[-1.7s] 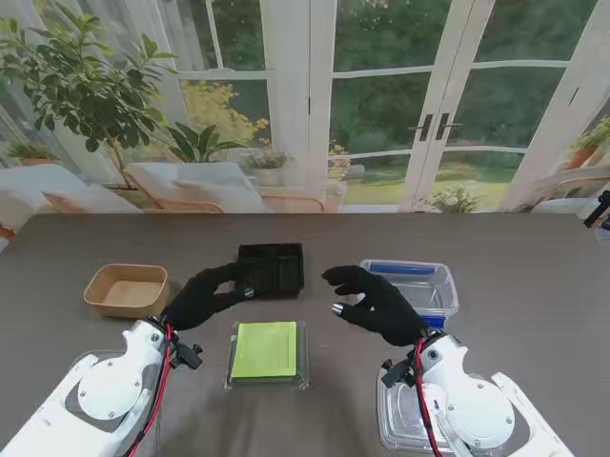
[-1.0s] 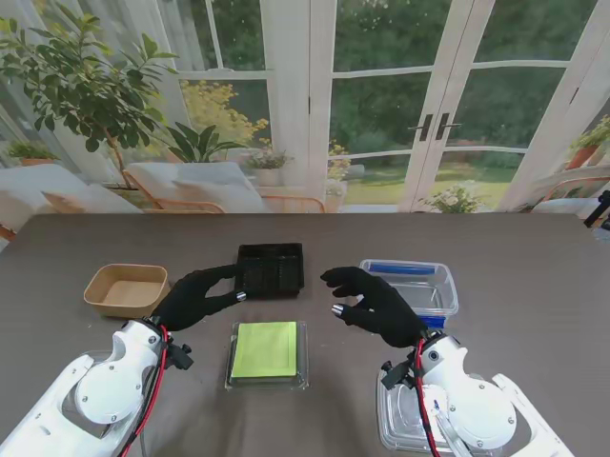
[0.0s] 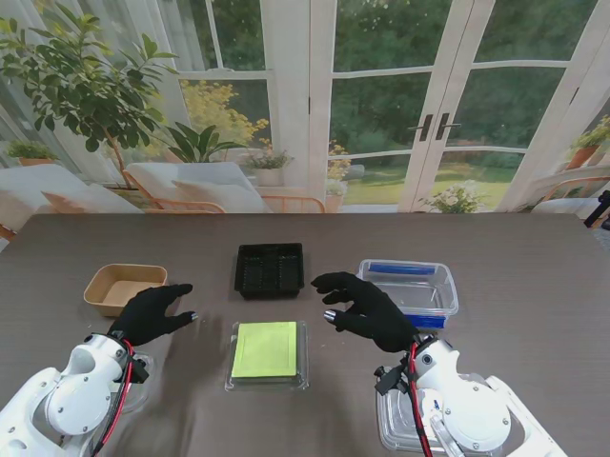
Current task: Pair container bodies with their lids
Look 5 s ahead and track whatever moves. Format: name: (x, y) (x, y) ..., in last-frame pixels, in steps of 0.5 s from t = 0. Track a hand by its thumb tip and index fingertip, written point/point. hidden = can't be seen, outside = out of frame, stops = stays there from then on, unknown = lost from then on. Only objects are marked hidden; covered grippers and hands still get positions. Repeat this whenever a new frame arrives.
brown paper container: (127, 290) (127, 290) (127, 290) (127, 290) (127, 290) (127, 290) (127, 290) (128, 290) (137, 288) (166, 278) (181, 282)
left hand: (195, 316)/(191, 288) (173, 314)/(167, 284) (155, 315)/(148, 282) (153, 318)/(148, 285) (151, 320)/(151, 288) (150, 323)/(151, 292) (151, 322)/(153, 296) (156, 317)/(157, 296) (161, 307)/(165, 291) (179, 298)/(185, 283) (197, 302)/(203, 288)
right hand: (326, 314)/(312, 283) (328, 315)/(313, 284) (328, 317)/(313, 287) (325, 321)/(308, 294) (323, 323)/(306, 298) (322, 324)/(305, 299) (321, 326)/(303, 301) (320, 327)/(302, 303) stops

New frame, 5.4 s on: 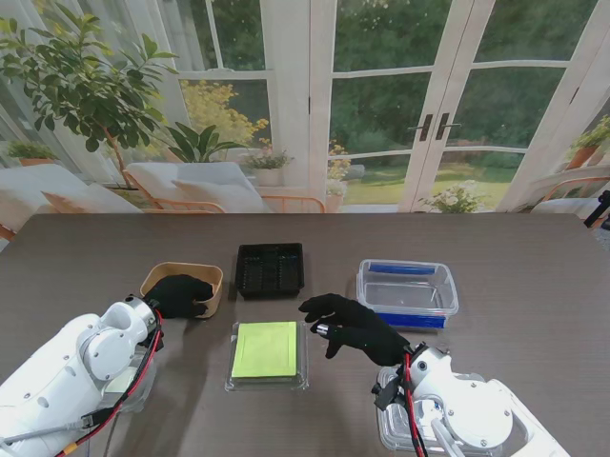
clear lid with white label: (108, 382) (108, 382) (108, 382) (108, 382) (108, 382) (108, 382) (108, 382) (114, 380) (131, 373) (152, 364) (162, 363)
left hand: (205, 309)/(211, 294) (212, 310)/(215, 296) (212, 312)/(217, 297) (204, 309)/(206, 292) (194, 304)/(192, 286) (178, 323)/(174, 305) (162, 366)/(158, 353) (169, 372)/(166, 361) (187, 364)/(186, 353) (203, 356)/(204, 345) (208, 353)/(210, 342)
right hand: (318, 328)/(299, 308) (318, 329)/(298, 310) (318, 329)/(298, 310) (315, 332)/(296, 313) (312, 334)/(293, 315) (308, 338)/(289, 319) (303, 343)/(283, 323) stops

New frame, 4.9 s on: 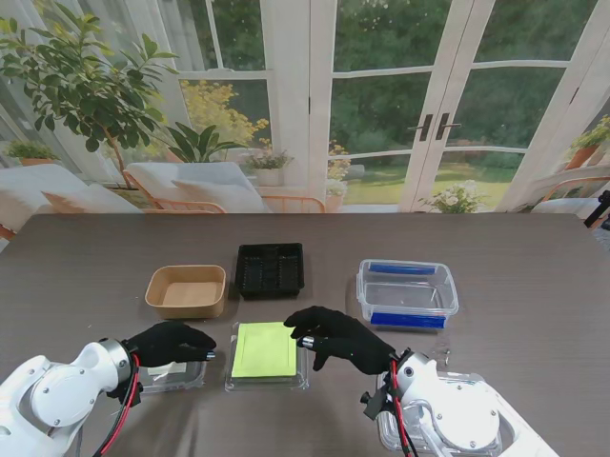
left hand: (213, 355)/(214, 345) (189, 345)/(189, 332) (151, 351)/(150, 340) (126, 359)/(128, 347) (118, 363)/(120, 352) (120, 364)/(122, 353) (122, 365)/(122, 353) (125, 366)/(123, 354) (125, 367)/(123, 354) (129, 367)/(124, 353) (131, 367)/(124, 353)
right hand: (304, 341)/(285, 324) (296, 346)/(279, 329) (252, 352)/(241, 335) (224, 351)/(217, 335) (210, 358)/(204, 344) (205, 369)/(202, 357) (197, 371)/(200, 357) (198, 370)/(202, 348) (199, 370)/(204, 348) (198, 373)/(203, 349) (192, 373)/(201, 349)

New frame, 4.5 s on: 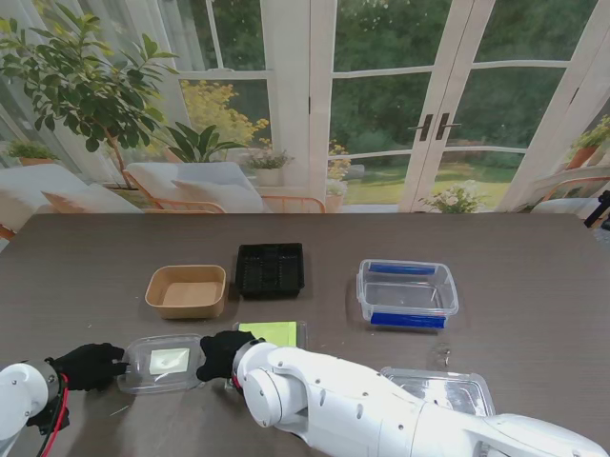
left hand: (129, 367)/(124, 353) (131, 367)/(124, 353) (133, 367)/(124, 353) (133, 366)/(127, 354) (133, 365)/(131, 354) (132, 368)/(131, 355) (131, 369)/(132, 356) (129, 370)/(131, 358) (128, 368)/(129, 356) (130, 364)/(131, 353) (138, 359)/(140, 348)
right hand: (198, 373)/(203, 349) (192, 373)/(201, 349) (186, 373)/(199, 349) (185, 373)/(198, 347) (185, 372)/(197, 346) (191, 369)/(204, 344) (190, 370)/(204, 344) (186, 375)/(198, 348) (177, 380)/(190, 351) (171, 381)/(185, 352) (175, 369)/(189, 341)

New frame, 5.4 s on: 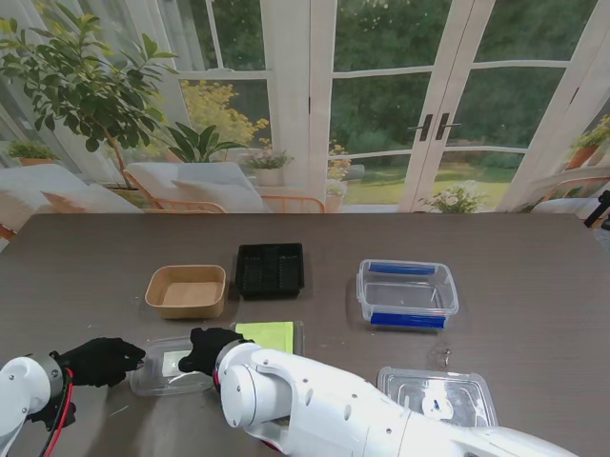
clear lid with white label: (175, 366) (171, 365) (169, 365) (169, 365) (169, 365) (168, 365) (167, 366) (166, 367) (169, 359) (171, 347) (174, 335)
left hand: (142, 363)/(144, 353) (140, 365)/(142, 354) (136, 366)/(138, 355) (128, 368)/(128, 356) (125, 375)/(124, 364) (130, 373)/(124, 363) (133, 373)/(125, 362) (133, 373)/(125, 362) (134, 364)/(124, 352) (137, 353)/(126, 341) (141, 342)/(130, 331)
right hand: (179, 366)/(193, 338) (186, 363)/(199, 337) (192, 362)/(204, 337) (195, 365)/(208, 340) (195, 369)/(207, 343) (192, 370)/(205, 344) (190, 371)/(204, 345) (188, 369)/(202, 344) (187, 361)/(204, 337) (186, 350)/(205, 326) (188, 336)/(206, 312)

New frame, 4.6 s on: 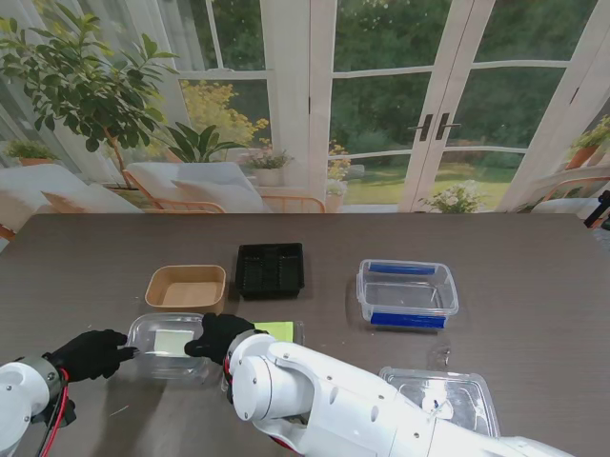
clear lid with white label: (172, 345) (174, 332) (177, 320) (179, 308) (182, 298) (185, 288) (187, 286) (188, 288) stops
left hand: (137, 351)/(127, 339) (141, 340)/(131, 329) (146, 329)/(135, 320) (150, 318)/(138, 310) (153, 305)/(142, 298) (157, 292)/(146, 286) (159, 288)/(149, 282) (159, 291)/(150, 284) (158, 293)/(149, 286) stops
right hand: (186, 348)/(205, 324) (188, 332)/(207, 309) (190, 316)/(209, 295) (193, 301)/(211, 281) (196, 290)/(215, 271) (200, 280)/(219, 261) stops

